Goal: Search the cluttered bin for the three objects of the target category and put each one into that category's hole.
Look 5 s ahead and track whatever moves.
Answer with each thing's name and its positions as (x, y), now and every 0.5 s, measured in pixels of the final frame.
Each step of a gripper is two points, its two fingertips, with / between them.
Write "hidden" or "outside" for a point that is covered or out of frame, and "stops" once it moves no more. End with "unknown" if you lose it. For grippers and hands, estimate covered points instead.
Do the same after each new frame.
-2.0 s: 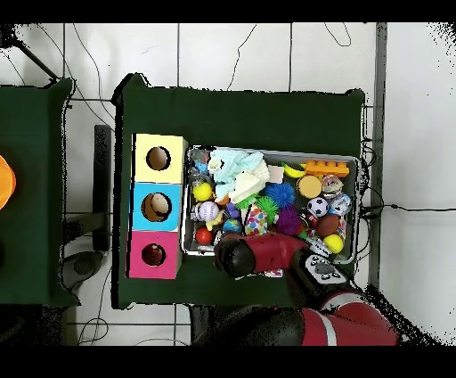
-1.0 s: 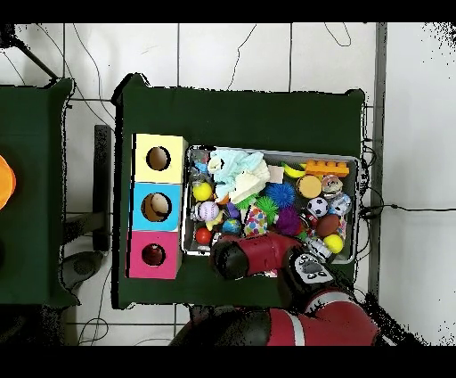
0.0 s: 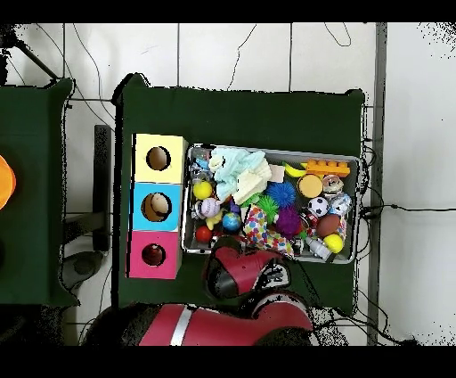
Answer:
blue globe ball: (232, 222) (232, 218) (232, 216) (232, 215) (232, 213) (232, 211) hidden hidden hidden (229, 235) (229, 235)
gripper: (232, 230)/(232, 230) (235, 226)/(235, 226) (236, 224)/(236, 224) (237, 223)/(237, 223) (241, 224)/(241, 224) (246, 225)/(246, 225) (246, 212)/(246, 212) (242, 212)/(242, 212) (231, 218)/(231, 218) (217, 228)/(221, 228) (212, 230)/(225, 232)

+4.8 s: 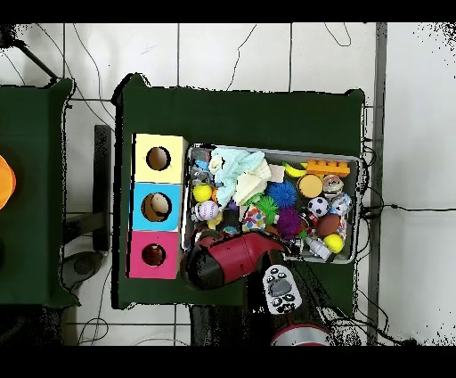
small yellow plush duck: (214, 220) (214, 220) (214, 218) (216, 218) (218, 219) (221, 218) (224, 213) hidden hidden (216, 218) hidden
white baseball: (208, 210) (208, 210) (208, 210) (209, 213) (211, 213) (214, 210) (213, 199) (219, 187) (224, 181) (227, 183) (223, 184)
gripper: (212, 230)/(225, 231) (210, 231)/(223, 232) (204, 224)/(217, 226) (198, 224)/(211, 226) (200, 224)/(213, 225) (203, 222)/(216, 223) (211, 209)/(224, 210) (215, 196)/(228, 197) (223, 189)/(237, 189) (229, 193)/(242, 195) (227, 193)/(240, 196)

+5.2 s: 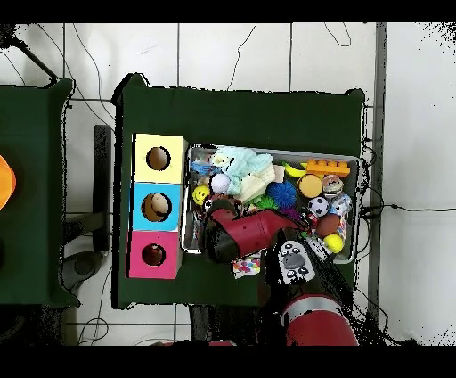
gripper: (222, 193)/(235, 195) (214, 195)/(227, 196) (205, 201)/(218, 202) (201, 203)/(215, 203) (220, 210)/(233, 210) (233, 213)/(246, 215) (236, 213)/(249, 216) (237, 226)/(249, 231) (232, 234)/(245, 240) (223, 235)/(235, 241) (213, 231)/(225, 237)

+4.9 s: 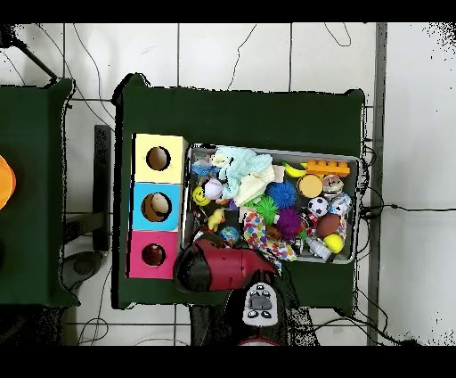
gripper: (215, 232)/(227, 238) (209, 231)/(221, 236) (213, 234)/(224, 240) (213, 234)/(225, 240) (210, 232)/(222, 238) (206, 228)/(218, 234) (206, 224)/(218, 229) (206, 222)/(218, 227) (207, 220)/(219, 225) (210, 211)/(223, 217) (211, 207)/(224, 213)

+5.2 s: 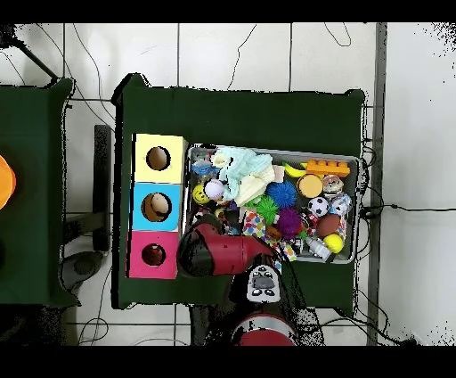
small yellow plush duck: (217, 216) (221, 217) (221, 219) (220, 219) (215, 224) (212, 226) (207, 221) (197, 220) (198, 221) (185, 233) (162, 251)
gripper: (212, 208)/(224, 214) (222, 213)/(233, 219) (222, 218)/(234, 224) (220, 218)/(231, 224) (223, 225)/(223, 225) (221, 229)/(221, 229) (218, 222)/(218, 222) (203, 219)/(203, 219) (205, 222)/(205, 222) (197, 231)/(197, 231) (163, 257)/(163, 257)

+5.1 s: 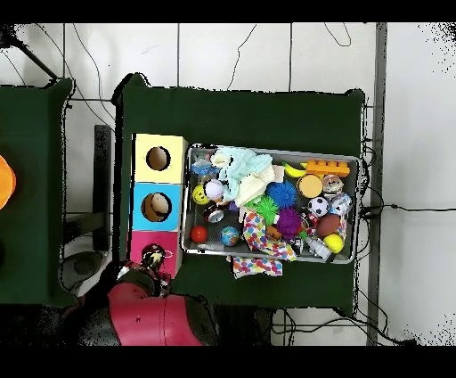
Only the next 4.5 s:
small yellow plush duck: (157, 255) (159, 254) (161, 257) (162, 258) (158, 252) (163, 246) (180, 248) (179, 252) (171, 254) (163, 257)
gripper: (160, 260)/(160, 260) (163, 257)/(163, 257) (168, 259)/(168, 259) (167, 262)/(167, 262) (162, 254)/(162, 254) (168, 248)/(168, 248) (190, 249)/(190, 249) (184, 254)/(184, 254) (171, 258)/(171, 258) (167, 258)/(167, 258)

